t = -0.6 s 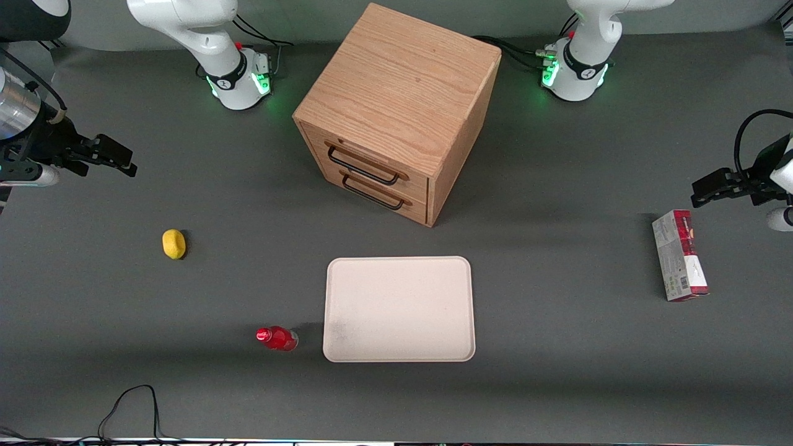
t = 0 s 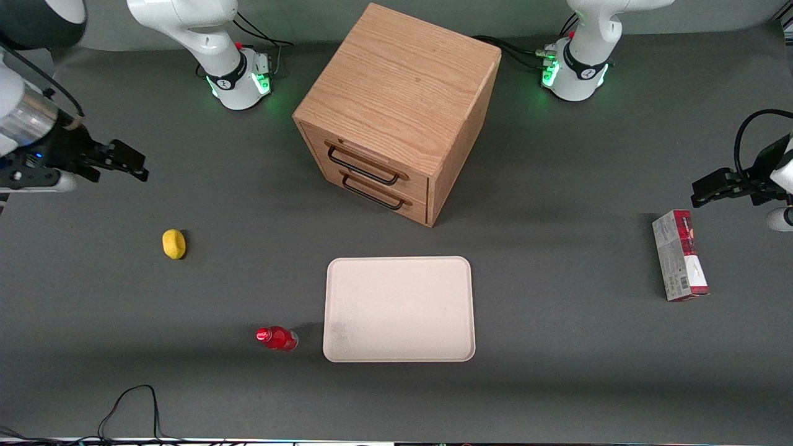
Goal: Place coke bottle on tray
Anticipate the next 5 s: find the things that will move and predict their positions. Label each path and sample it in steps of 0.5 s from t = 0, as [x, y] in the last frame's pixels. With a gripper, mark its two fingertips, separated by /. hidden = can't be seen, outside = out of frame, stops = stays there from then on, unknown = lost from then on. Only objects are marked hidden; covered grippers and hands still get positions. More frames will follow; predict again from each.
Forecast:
red coke bottle: [276, 337] [276, 337] [276, 337] [276, 337] [276, 337] [276, 337] [275, 338] [259, 329] [264, 319] [303, 321] [328, 325]
gripper: [101, 179]/[146, 179] [122, 236]/[169, 231] [240, 298]/[283, 291] [247, 330]/[287, 324] [254, 335]/[291, 330] [264, 337]/[281, 335] [263, 338]/[276, 336] [241, 330]/[256, 330] [230, 307]/[245, 309] [299, 298]/[314, 299] [315, 321]/[329, 322]

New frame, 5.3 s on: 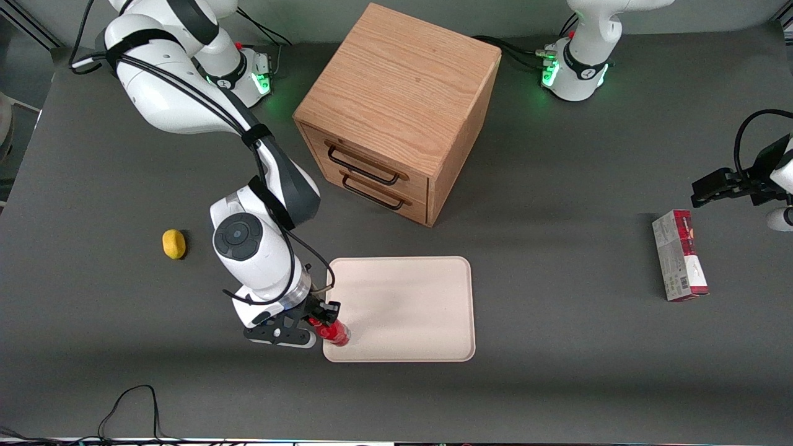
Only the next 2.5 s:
gripper: [315, 322]/[329, 323] [321, 318]/[334, 320] [320, 319]/[337, 320] [305, 319]/[342, 322] [250, 282]/[292, 284] [107, 190]/[155, 190]

